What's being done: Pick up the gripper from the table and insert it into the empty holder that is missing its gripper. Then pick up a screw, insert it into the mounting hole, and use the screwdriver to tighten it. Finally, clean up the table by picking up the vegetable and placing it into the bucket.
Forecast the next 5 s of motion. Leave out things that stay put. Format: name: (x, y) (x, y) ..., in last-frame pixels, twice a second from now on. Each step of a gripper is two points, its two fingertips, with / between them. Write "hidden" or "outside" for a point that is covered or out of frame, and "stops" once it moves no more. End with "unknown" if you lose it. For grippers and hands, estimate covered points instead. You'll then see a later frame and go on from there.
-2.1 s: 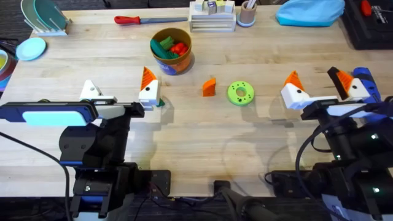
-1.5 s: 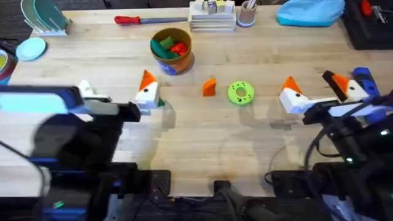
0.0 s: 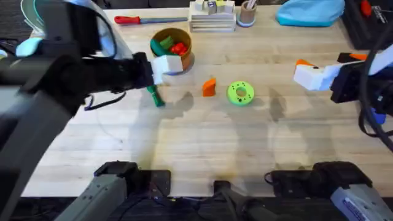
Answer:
left gripper: (126, 52)/(179, 58) (107, 26)/(176, 29) (105, 23)/(177, 34) (124, 48)/(188, 66) (140, 69)/(197, 90) (144, 73)/(199, 94) (148, 77)/(201, 97) stops
right gripper: (299, 60)/(340, 56) (299, 60)/(340, 56) (299, 60)/(340, 56) (299, 60)/(340, 56) (299, 60)/(340, 56) (299, 60)/(340, 56) (299, 60)/(340, 56) (276, 69)/(310, 61) (222, 90)/(237, 72) (204, 95)/(214, 77) (204, 93)/(214, 77)

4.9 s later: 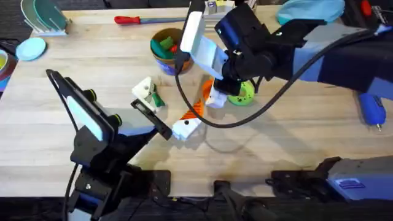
orange ribbed gripper fingertip: (209, 88) (209, 88) (209, 87) (213, 82) (224, 74) (196, 85) (180, 92) (174, 93) (168, 93) (163, 93) (158, 90)
left gripper: (149, 77)/(201, 98) (149, 77)/(201, 98) (149, 77)/(201, 98) (153, 79)/(204, 102) (164, 83)/(211, 113) (167, 86)/(212, 116) (168, 86)/(212, 115) (165, 85)/(210, 111) (161, 84)/(207, 107) (157, 83)/(205, 103) (152, 81)/(201, 96)
right gripper: (204, 94)/(214, 77) (204, 91)/(211, 80) (203, 88)/(209, 84) (208, 81)/(214, 80) (222, 67)/(229, 74) (202, 76)/(208, 84) (189, 82)/(194, 90) (181, 82)/(186, 91) (174, 81)/(179, 90) (166, 81)/(171, 90) (161, 77)/(166, 86)

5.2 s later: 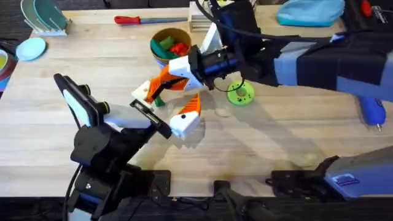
orange ribbed gripper fingertip: (156, 88) (151, 87) (146, 87) (147, 88) (149, 88) (155, 90) (161, 91) (165, 93) (170, 96) (174, 97) (173, 97)
left gripper: (149, 80)/(199, 93) (144, 80)/(194, 88) (138, 78)/(190, 86) (140, 79)/(192, 87) (142, 79)/(194, 89) (148, 80)/(200, 95) (155, 82)/(205, 102) (160, 83)/(208, 107) (165, 85)/(211, 113) (169, 86)/(214, 118) (168, 86)/(213, 117)
right gripper: (159, 76)/(164, 85) (154, 73)/(158, 83) (147, 72)/(152, 82) (148, 74)/(152, 84) (149, 74)/(154, 84) (148, 77)/(159, 88) (144, 83)/(163, 94) (151, 84)/(170, 94) (161, 86)/(179, 94) (175, 85)/(187, 93) (173, 86)/(182, 94)

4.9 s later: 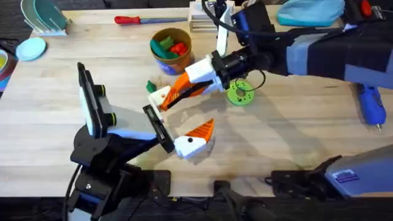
orange ribbed gripper fingertip: (174, 97) (171, 96) (168, 95) (166, 94) (165, 94) (165, 94) (165, 94) (169, 95) (172, 95) (175, 96) (176, 96)
left gripper: (169, 86)/(214, 118) (166, 85)/(212, 114) (163, 83)/(210, 111) (161, 83)/(208, 108) (160, 83)/(208, 107) (160, 83)/(208, 107) (160, 83)/(208, 107) (177, 87)/(210, 110) (189, 90)/(212, 115) (192, 92)/(214, 121) (192, 92)/(214, 122)
right gripper: (174, 87)/(182, 95) (171, 85)/(179, 94) (169, 83)/(176, 92) (166, 82)/(172, 91) (164, 82)/(172, 91) (164, 83)/(173, 91) (164, 84)/(176, 91) (171, 69)/(187, 80) (193, 59)/(208, 70) (221, 62)/(233, 64) (224, 102)/(235, 92)

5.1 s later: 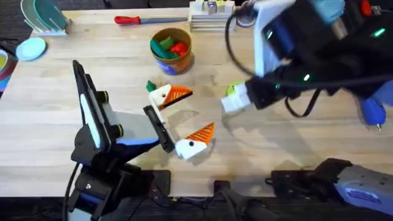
right gripper: (223, 112)/(235, 99) (227, 106)/(237, 95) (231, 100)/(238, 90) (232, 97)/(238, 89) (232, 95)/(237, 90) (232, 94)/(236, 90) (232, 90)/(236, 87) (212, 73)/(216, 70) (176, 73)/(180, 71) (161, 86)/(165, 84) (161, 94)/(165, 91)

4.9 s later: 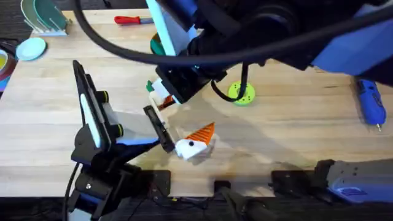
orange ribbed gripper fingertip: (176, 96) (176, 96) (176, 96) (176, 96) (176, 97) (175, 96) (176, 96) (176, 96) (180, 99) (186, 105) (187, 106)
small black screw: hidden hidden (164, 96) hidden hidden hidden (164, 95) (164, 95) (166, 100) (170, 107) (171, 109)
left gripper: (192, 92)/(214, 122) (192, 92)/(214, 122) (192, 92)/(214, 122) (192, 92)/(214, 121) (192, 93)/(214, 121) (192, 92)/(214, 121) (193, 92)/(214, 122) (193, 92)/(214, 122) (196, 95)/(211, 116) (202, 101)/(205, 106) (203, 102)/(204, 104)
right gripper: (161, 94)/(165, 91) (161, 95)/(165, 92) (161, 96)/(165, 93) (161, 96)/(165, 93) (159, 99)/(165, 92) (156, 101)/(171, 83) (196, 92)/(216, 69) (234, 120)/(257, 92) (248, 137)/(270, 109) (252, 145)/(272, 115) (250, 131)/(274, 107)

